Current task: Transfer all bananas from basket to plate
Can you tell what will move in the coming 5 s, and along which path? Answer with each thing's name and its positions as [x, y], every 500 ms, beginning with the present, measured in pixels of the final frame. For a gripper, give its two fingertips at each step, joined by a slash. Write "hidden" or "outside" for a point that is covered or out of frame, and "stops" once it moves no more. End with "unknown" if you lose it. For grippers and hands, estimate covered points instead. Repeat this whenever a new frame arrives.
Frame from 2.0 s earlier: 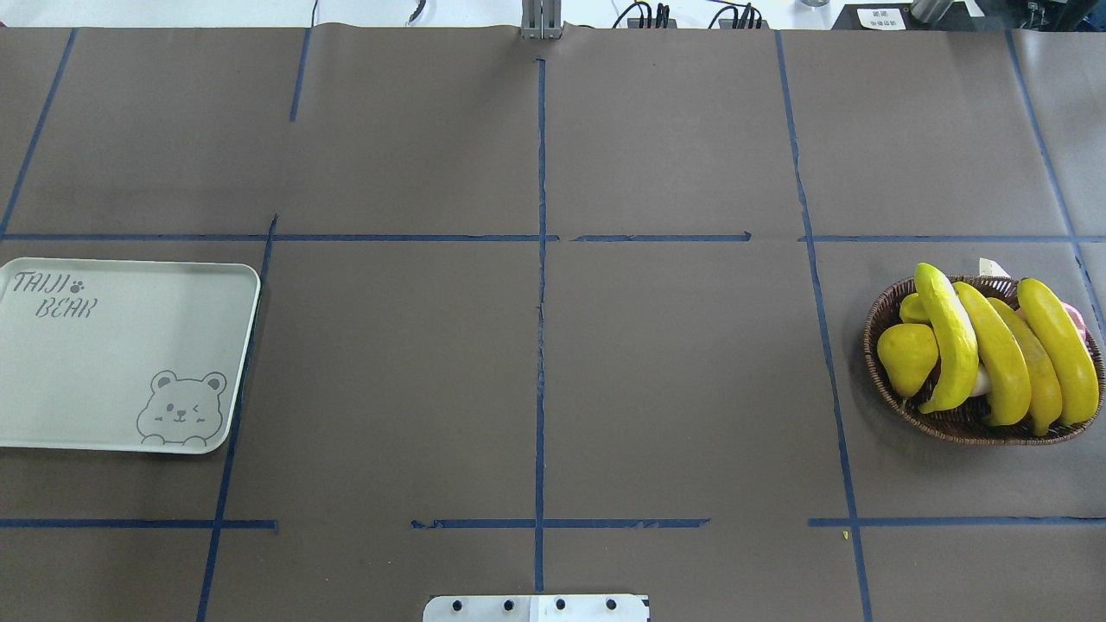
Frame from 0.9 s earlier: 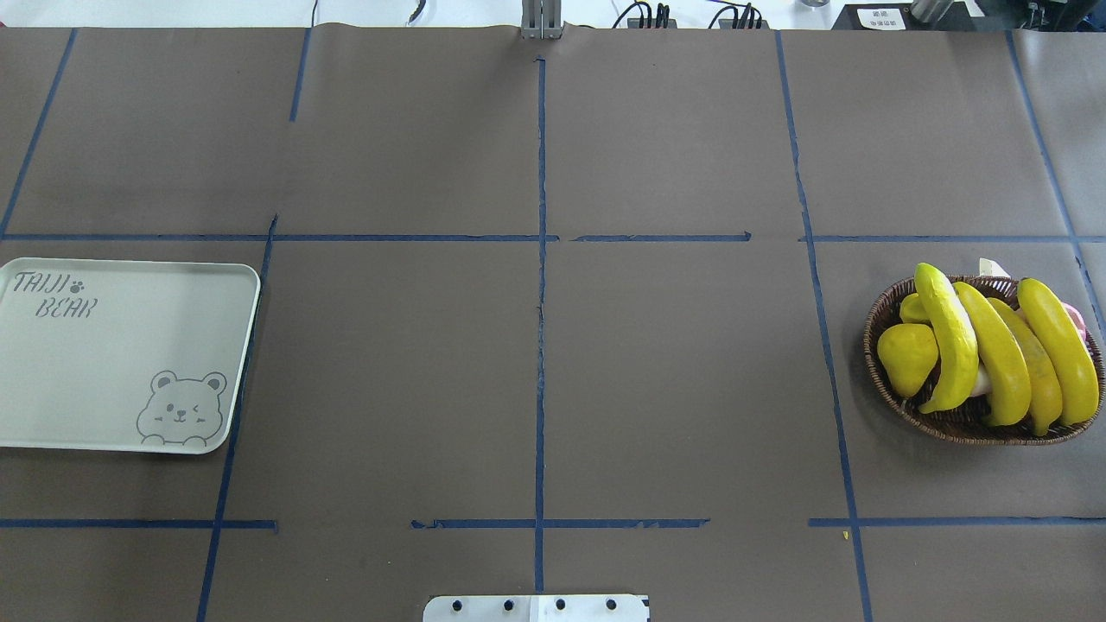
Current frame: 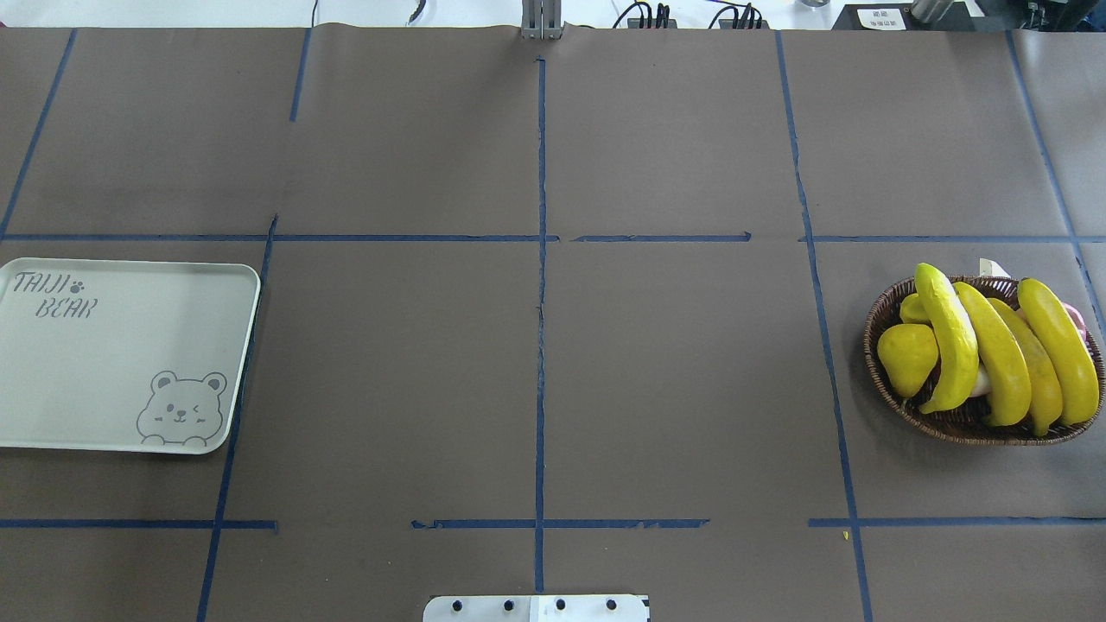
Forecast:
yellow banana: [1063, 347] [1063, 347] [1063, 347] [1063, 347] [1063, 347] [1063, 347] [1069, 334] [1089, 291] [1102, 236] [939, 187] [707, 222]
robot's left gripper: outside outside outside outside outside outside outside outside outside outside [48, 199]/[109, 187]
robot's right gripper: outside outside [1100, 319]/outside [1070, 344]/outside [1058, 358]/outside [1054, 366]/[1099, 363] [1053, 368]/[1086, 365] [1082, 338]/outside outside [915, 203]/[941, 207] [681, 240]/[710, 247]

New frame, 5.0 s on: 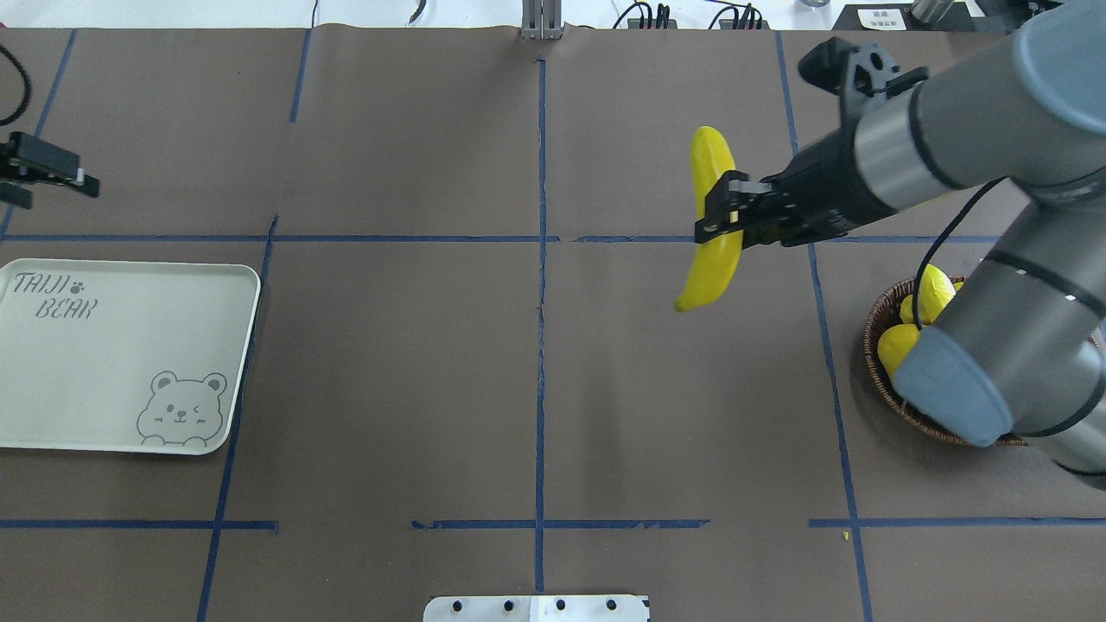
yellow banana: [715, 219] [588, 262] [548, 281] [522, 297] [496, 312] [485, 312] [471, 307] [271, 281] [125, 271] [87, 292] [49, 312]
robot's left gripper: [31, 199]/[94, 189] [254, 193]/[303, 159] [363, 190]/[409, 135] [443, 255]/[495, 205] [486, 293]/[539, 247] [507, 287]/[527, 270] [480, 263]/[500, 245] [313, 221]/[332, 206] [75, 259]/[96, 251] outside outside/[19, 282]
robot's right gripper: [692, 236]/[722, 243] [560, 286]/[591, 293] [499, 324]/[529, 330] [472, 321]/[503, 327] [470, 323]/[501, 329] [462, 323]/[511, 333] [457, 320]/[530, 337] [526, 291]/[598, 313] [571, 266]/[646, 291] stops

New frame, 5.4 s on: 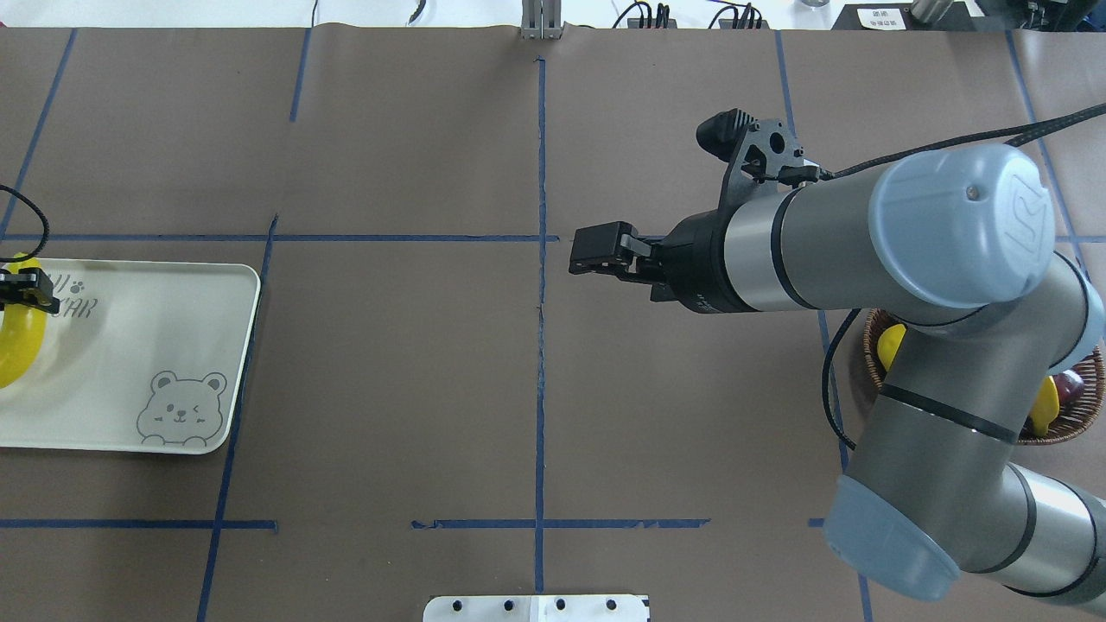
bright yellow banana: hidden hidden [950, 337] [950, 337] [950, 337] [950, 337] [950, 337] [950, 337] [944, 334] [941, 331] [882, 314]
robot's left gripper: [26, 309]/[52, 306] [8, 313]/[68, 307] [5, 292]/[67, 283] outside/[58, 259] [4, 262]/[69, 249] [10, 257]/[75, 243] stops
robot's right gripper: [575, 264]/[649, 289] [582, 265]/[656, 290] [657, 256]/[729, 275] [799, 309]/[870, 308] [895, 349]/[969, 346] [905, 352]/[977, 356] [909, 355]/[980, 361] [912, 358]/[981, 364] [908, 355]/[964, 360] [920, 354]/[947, 357] [943, 320]/[969, 325]

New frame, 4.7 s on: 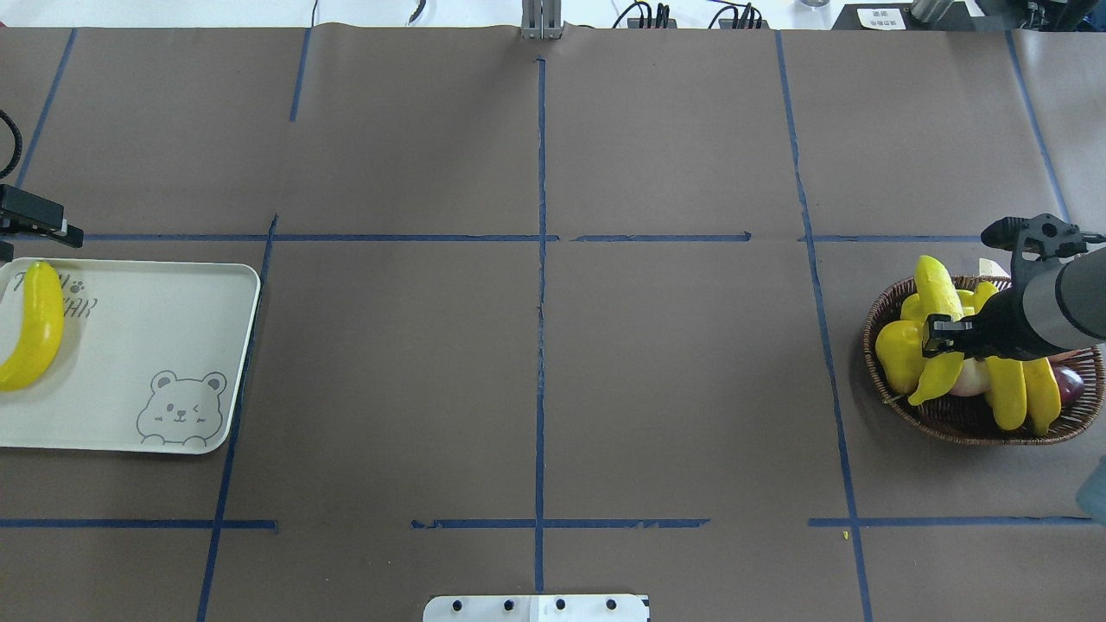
bright yellow banana: [940, 330] [849, 304] [758, 279] [664, 264] [582, 294] [551, 305] [544, 313] [539, 320] [489, 308] [345, 296] [177, 312]
robot's left gripper: [12, 253]/[77, 240] [15, 251]/[79, 238] [96, 207]/[157, 186] [265, 223]/[317, 183] [408, 241]/[461, 190] [486, 263]/[544, 213] [523, 281]/[577, 237] [545, 278]/[565, 262] [510, 267]/[530, 252] [356, 265]/[377, 253] [166, 285]/[188, 277]
robot's right gripper: [926, 348]/[952, 351] [934, 293]/[959, 300] [777, 269]/[801, 272] [644, 286]/[669, 289] [560, 324]/[586, 326] [532, 331]/[559, 332] [528, 329]/[554, 331] [521, 327]/[558, 331] [515, 311]/[586, 323] [559, 284]/[627, 299] [592, 276]/[658, 294]

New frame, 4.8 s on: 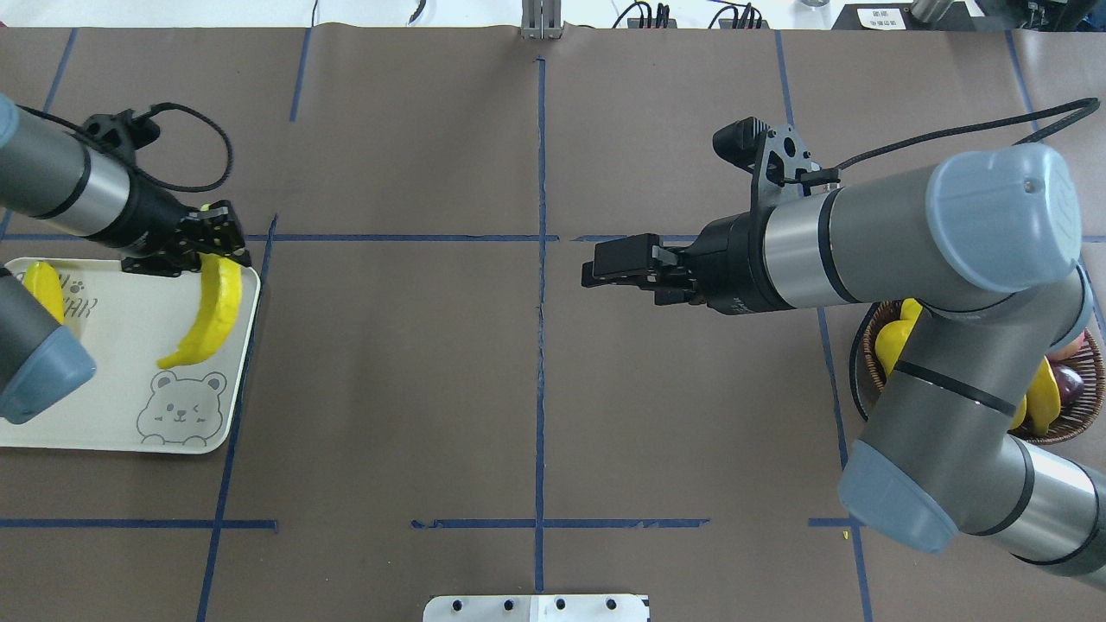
bright yellow banana: [213, 302] [109, 330] [88, 337] [79, 342] stops
curved yellow banana: [1002, 354] [1002, 354] [1002, 354] [1002, 354] [1002, 354] [1002, 354] [1002, 354] [997, 347] [986, 332] [976, 317] [837, 301]
robot's left gripper: [228, 271]/[250, 261] [109, 306]/[133, 298] [78, 311]/[102, 306] [57, 303]/[118, 292] [79, 286]/[155, 272] [122, 263]/[200, 244] [133, 262]/[211, 241] [138, 263]/[216, 242] [145, 266]/[223, 246] [154, 266]/[232, 246] [244, 254]/[316, 231]
robot's right gripper: [585, 277]/[652, 294] [600, 273]/[666, 291] [604, 269]/[670, 288] [625, 269]/[690, 289] [768, 284]/[830, 306] [918, 332]/[988, 337] [962, 364]/[1040, 353] [956, 376]/[1027, 363] [978, 371]/[1009, 363] [969, 339]/[998, 333] [819, 281]/[845, 281]

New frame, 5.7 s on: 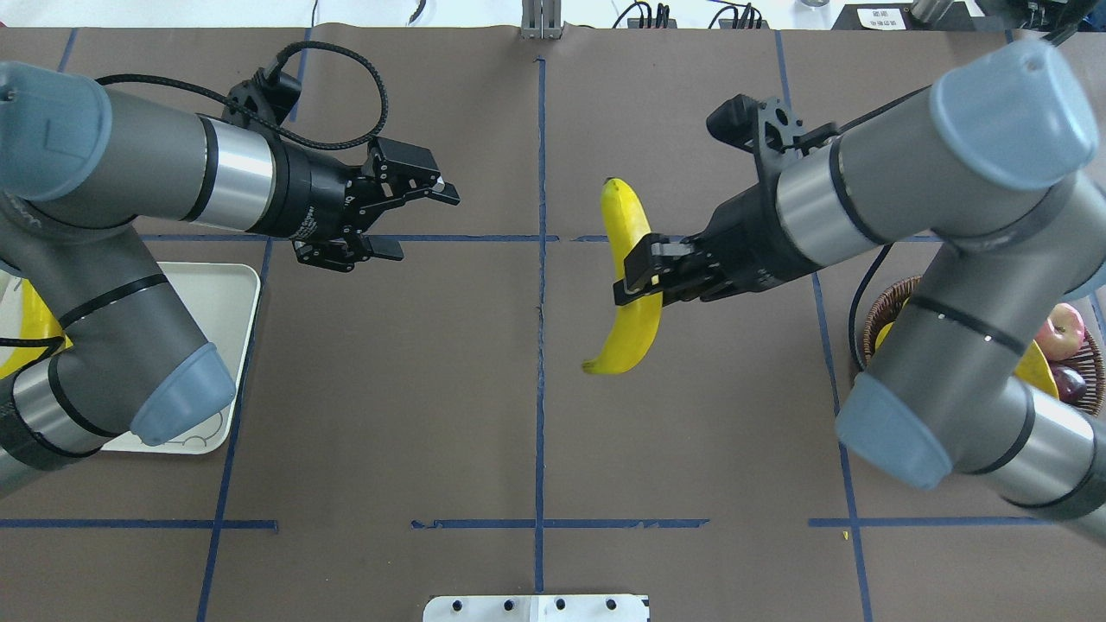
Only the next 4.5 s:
curved yellow banana: [633, 278] [536, 345] [518, 353] [517, 354] [525, 361] [514, 350] [397, 298] [267, 298] [168, 334] [133, 339]
robot's left gripper: [401, 249]/[452, 199] [457, 268]/[510, 217] [500, 313]/[556, 267] [507, 318]/[559, 276] [523, 309]/[544, 291] [511, 301]/[530, 283] [396, 252]/[416, 237] [217, 276]/[241, 267] [151, 310]/[176, 302] [120, 303]/[148, 298]
robot's right gripper: [615, 300]/[643, 304] [514, 369]/[544, 371] [500, 371]/[531, 373] [499, 369]/[530, 371] [500, 356]/[537, 362] [488, 345]/[562, 361] [508, 323]/[581, 342] [586, 288]/[654, 310] [698, 277]/[765, 286] [788, 266]/[853, 265]

